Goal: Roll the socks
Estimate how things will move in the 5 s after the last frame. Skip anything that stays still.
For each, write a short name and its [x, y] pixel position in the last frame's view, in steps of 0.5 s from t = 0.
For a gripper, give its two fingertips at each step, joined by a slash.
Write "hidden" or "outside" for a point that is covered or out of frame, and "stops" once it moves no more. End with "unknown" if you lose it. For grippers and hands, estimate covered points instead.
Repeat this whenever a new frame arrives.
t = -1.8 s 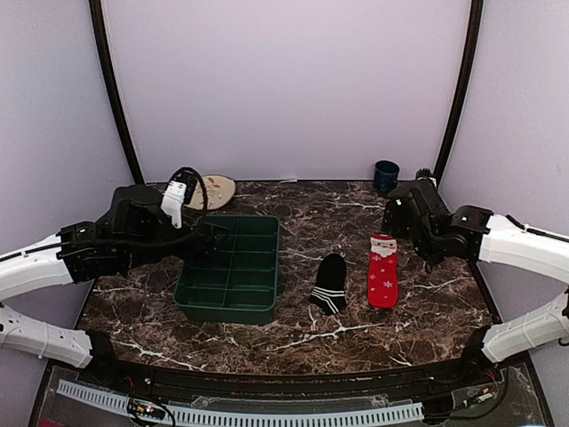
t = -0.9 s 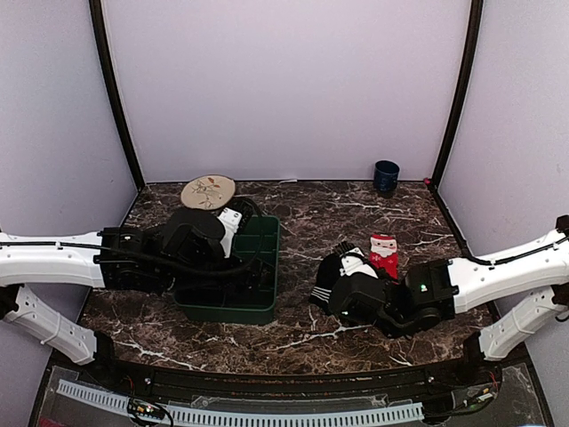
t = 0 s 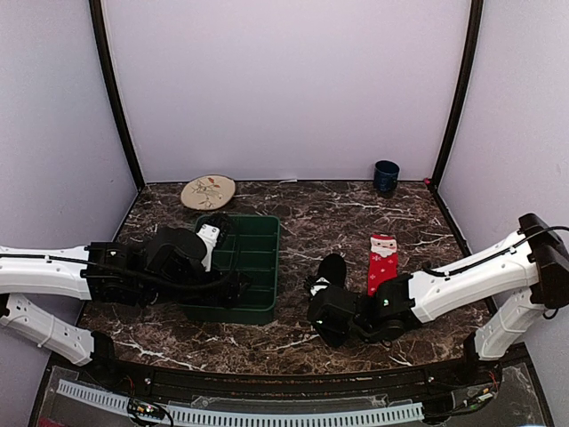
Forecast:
green divided tray: [229, 270] [229, 270] [229, 270] [228, 267] [225, 265] [216, 263] [202, 260] [188, 257] [179, 253] [175, 252] [171, 252]
robot's left gripper: [218, 269]/[251, 281] [195, 296]/[227, 308] [200, 298]/[233, 312] [205, 296]/[230, 309] [202, 295]/[225, 308] [188, 294]/[212, 306] [176, 279]/[211, 291] [160, 266]/[197, 273] [156, 261]/[193, 266] [155, 260]/[193, 261] [188, 257]/[224, 261]
robot's right gripper: [317, 323]/[338, 306] [311, 319]/[332, 302] [308, 314]/[330, 296] [311, 310]/[333, 292] [290, 272]/[313, 257] [271, 267]/[292, 255] [249, 266]/[268, 255] [230, 257]/[250, 247] [226, 248]/[245, 239] [210, 243]/[229, 238] [254, 228]/[277, 219]

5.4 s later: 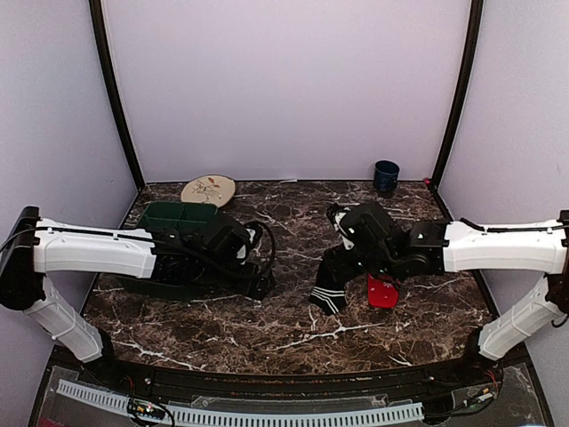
black sock with white stripes: [329, 284] [329, 284] [329, 284] [329, 284] [329, 284] [329, 284] [329, 284] [328, 284] [325, 285] [315, 289] [307, 293]
robot's left gripper: [243, 274]/[275, 284] [263, 278]/[293, 286] [264, 280]/[294, 287] [264, 281]/[294, 288] [261, 286]/[291, 292] [258, 286]/[288, 292] [259, 282]/[288, 288] [256, 282]/[285, 287] [255, 281]/[284, 285] [254, 280]/[283, 285] [255, 285]/[283, 292]
robot's right gripper: [324, 260]/[349, 248] [329, 304]/[350, 291] [322, 317]/[341, 303] [322, 315]/[338, 303] [319, 315]/[330, 308] [321, 314]/[333, 305] [323, 314]/[337, 303] [322, 306]/[328, 302] [319, 306]/[320, 306] [305, 316]/[306, 315] [298, 320]/[299, 320]

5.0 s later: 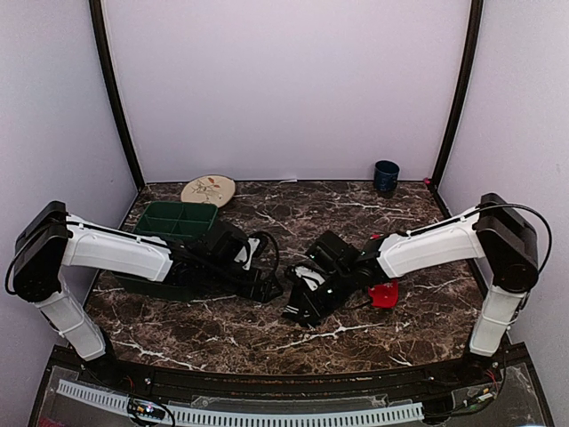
robot's left gripper: [255, 285]/[283, 292] [260, 299]/[277, 306] [278, 297]/[288, 306] [284, 304]/[288, 308] [288, 303]/[291, 307] [293, 303]/[296, 307] [289, 294]/[294, 300] [282, 291]/[286, 297] [281, 299]/[285, 304] [282, 306]/[286, 311] [279, 311]/[283, 316]
robot's right gripper: [298, 320]/[299, 320] [296, 313]/[297, 313] [297, 313]/[297, 313] [299, 311]/[300, 311] [301, 310]/[301, 310] [302, 305]/[302, 306] [298, 304]/[299, 305] [287, 303]/[288, 303] [289, 313]/[290, 313] stops

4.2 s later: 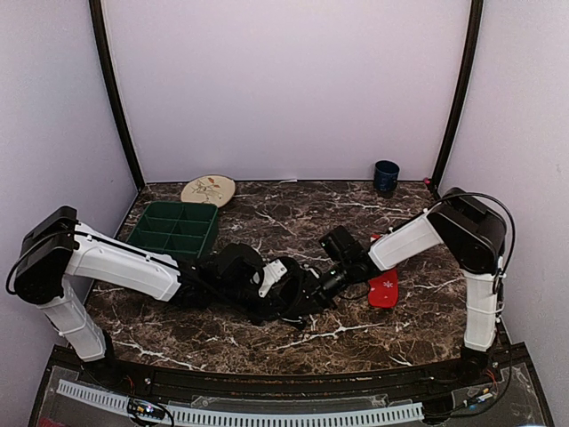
robot's left gripper: [281, 302]/[285, 307] [282, 308]/[285, 312] [278, 313]/[282, 318] [276, 311]/[281, 316] [281, 305]/[285, 308] [280, 309]/[284, 313] [288, 303]/[292, 307] [286, 304]/[290, 308] [273, 310]/[277, 313] stops

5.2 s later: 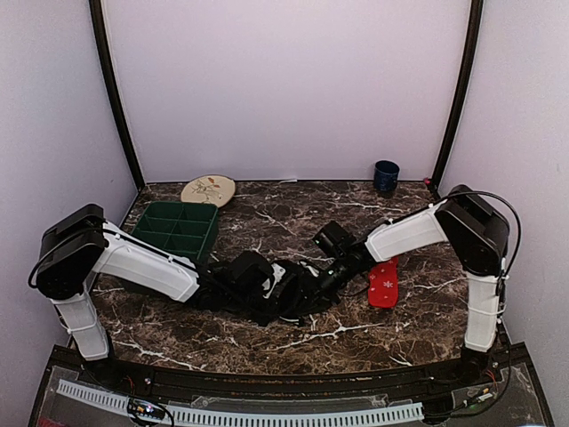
robot's right gripper: [292, 312]/[298, 314] [302, 309]/[310, 310] [307, 306]/[316, 302] [297, 324]/[306, 313] [286, 325]/[296, 307] [286, 320]/[294, 301] [290, 322]/[296, 304] [289, 315]/[292, 307] [290, 314]/[291, 312] stops

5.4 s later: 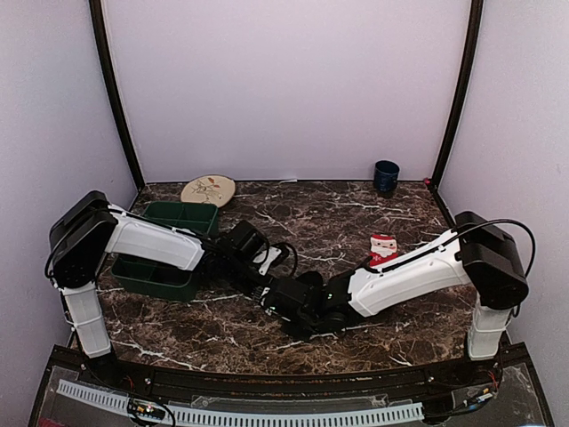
robot's left gripper: [269, 293]/[284, 300] [251, 290]/[268, 295] [245, 290]/[262, 293] [245, 292]/[261, 297] [259, 293]/[273, 301] [277, 290]/[291, 299] [282, 287]/[297, 296] [285, 287]/[299, 296] [285, 290]/[297, 297] stops
robot's right gripper: [291, 313]/[291, 312] [292, 315]/[292, 314] [298, 307]/[299, 306] [298, 302]/[298, 302] [303, 307]/[304, 306] [303, 302]/[304, 302] [305, 302]/[306, 302] [306, 303]/[306, 303] [304, 302]/[305, 302] [304, 301]/[307, 302] [303, 298]/[311, 298]

